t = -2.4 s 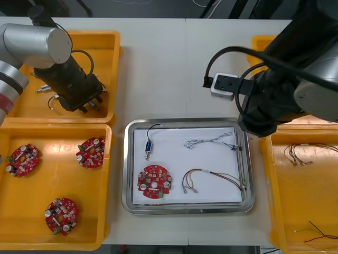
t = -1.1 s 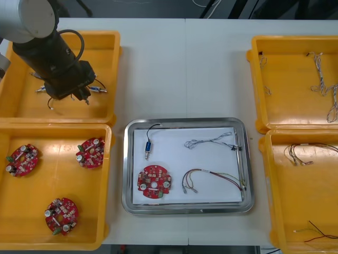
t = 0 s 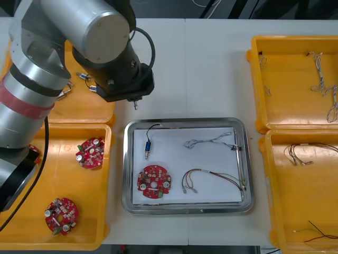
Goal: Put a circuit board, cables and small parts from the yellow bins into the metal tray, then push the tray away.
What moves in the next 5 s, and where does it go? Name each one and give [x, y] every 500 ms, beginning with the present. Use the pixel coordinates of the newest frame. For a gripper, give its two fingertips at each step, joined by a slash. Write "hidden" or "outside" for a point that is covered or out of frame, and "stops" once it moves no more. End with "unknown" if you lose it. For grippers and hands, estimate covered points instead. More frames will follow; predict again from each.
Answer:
small silver solenoid with black wire: [134, 98] [154, 123] [161, 141] [161, 144] stops
robot's left gripper: [138, 98]/[133, 99] [159, 122]/[153, 122] [166, 141]/[161, 141] [165, 149]/[160, 149] [166, 148]/[161, 148] [171, 148]/[155, 147] [159, 144]/[141, 144] [138, 126]/[119, 128] [109, 117]/[90, 118] [77, 129]/[58, 133] [54, 140]/[34, 142]
robot's right gripper: outside outside outside outside outside outside outside outside [291, 157]/[306, 144] [247, 164]/[255, 146] [216, 180]/[218, 160]

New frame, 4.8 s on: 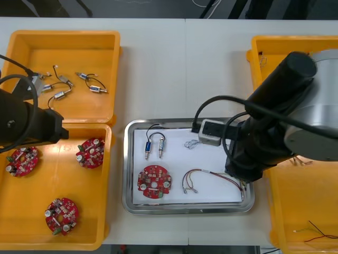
small silver solenoid with black wire: [161, 145] [161, 145] [161, 145] [161, 145] [161, 145] [161, 145] [161, 145] [161, 145] [161, 145] [161, 145] [160, 136]
metal tray lined with white paper: [188, 166] [188, 166] [188, 166] [188, 166] [188, 166] [188, 166] [188, 166] [188, 166] [188, 166] [188, 166] [187, 156]
round red circuit board: [154, 182] [154, 182] [154, 182] [154, 182] [154, 182] [154, 182] [154, 182] [154, 182] [154, 182] [155, 182] [154, 172]
small blue solenoid with black wire: [148, 145] [148, 145] [148, 145] [148, 145] [148, 145] [148, 145] [148, 145] [148, 145] [148, 145] [149, 145] [149, 137]
grey-white twisted cable: [211, 142] [211, 142] [211, 142] [211, 142] [211, 142] [211, 142] [211, 142] [211, 142] [211, 142] [212, 142] [211, 133]
multicoloured wire harness: [211, 179] [211, 179] hidden hidden [211, 179] [211, 179] [211, 179] [211, 179] [211, 179] [212, 180] [210, 170]
robot's left gripper: [67, 136]/[47, 140] [38, 145]/[17, 148] [25, 147]/[3, 149] [28, 149]/[8, 149] [29, 146]/[8, 146] stops
robot's right gripper: [229, 170]/[233, 151] [204, 197]/[203, 176] [194, 212]/[191, 192] [192, 216]/[190, 196] [192, 221]/[192, 201] [187, 222]/[187, 203] [187, 222]/[187, 204] [185, 223]/[185, 205] [186, 221]/[185, 207] [186, 214]/[186, 208] [189, 206]/[189, 200]

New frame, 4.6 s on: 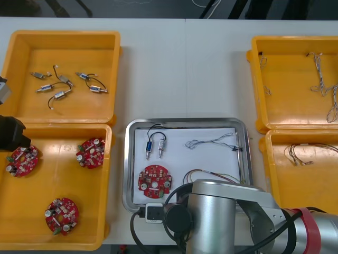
small silver solenoid with black wire: [161, 144] [160, 134] [159, 124] [158, 113] [161, 101] [163, 89] [164, 77] [165, 66] [167, 60] [170, 54] [171, 50]
metal tray lined with white paper: [189, 166] [187, 154] [186, 142] [185, 130] [186, 117] [187, 105] [188, 93] [188, 81] [190, 73] [194, 67] [193, 63]
round red circuit board: [155, 182] [154, 170] [153, 158] [153, 146] [154, 133] [156, 119] [157, 107] [159, 95] [161, 88] [166, 81] [166, 77]
small blue solenoid with black wire: [149, 145] [148, 135] [147, 124] [147, 113] [149, 101] [152, 89] [153, 77] [154, 67] [156, 60] [160, 54] [161, 50]
grey-white twisted cable: [212, 142] [210, 131] [209, 120] [207, 109] [208, 98] [210, 87] [210, 76] [209, 64] [211, 58] [214, 52] [215, 49]
multicoloured wire harness: [212, 180] [210, 168] [208, 156] [207, 144] [208, 131] [210, 119] [210, 106] [210, 94] [211, 86] [215, 79] [215, 76]
robot's right gripper: [186, 213]/[186, 207] [189, 203]/[189, 197] [183, 190]/[182, 185] [183, 174]/[183, 169] [185, 163]/[185, 158] [186, 146]/[186, 141] [182, 130]/[182, 126] [187, 119]/[187, 114] [188, 111]/[188, 107] [194, 103]/[194, 99] [191, 100]/[191, 95]

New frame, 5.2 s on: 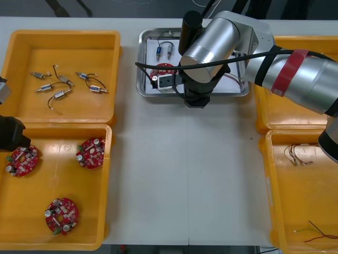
robot's right gripper: [190, 99]/[190, 95] [190, 100]/[190, 93] [193, 105]/[193, 90] [195, 107]/[196, 91] [210, 114]/[215, 96] [255, 112]/[269, 98] [316, 114]/[336, 107] outside outside outside outside

